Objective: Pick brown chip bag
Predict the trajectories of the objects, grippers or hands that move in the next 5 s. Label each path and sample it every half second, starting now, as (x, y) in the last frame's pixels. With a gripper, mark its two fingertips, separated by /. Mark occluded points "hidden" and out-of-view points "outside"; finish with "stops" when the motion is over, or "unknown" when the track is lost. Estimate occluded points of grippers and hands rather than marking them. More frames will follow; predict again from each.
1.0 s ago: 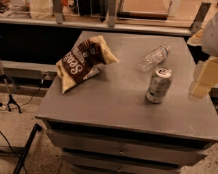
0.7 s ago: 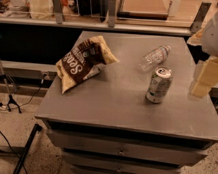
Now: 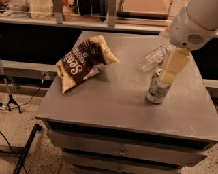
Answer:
brown chip bag: (83, 62) (83, 62) (83, 62) (83, 62) (83, 62) (82, 65) (81, 66) (85, 61) (89, 55) (91, 48) (94, 40)
robot gripper: (163, 86)/(160, 35) (140, 81)/(141, 33) (118, 77)/(122, 32) (102, 73)/(109, 31) (97, 72)/(104, 32) (99, 64)/(102, 48) (100, 60)/(102, 53) (100, 51)/(102, 44) (99, 39)/(101, 34) (98, 29)/(100, 24) (98, 20)/(100, 15)

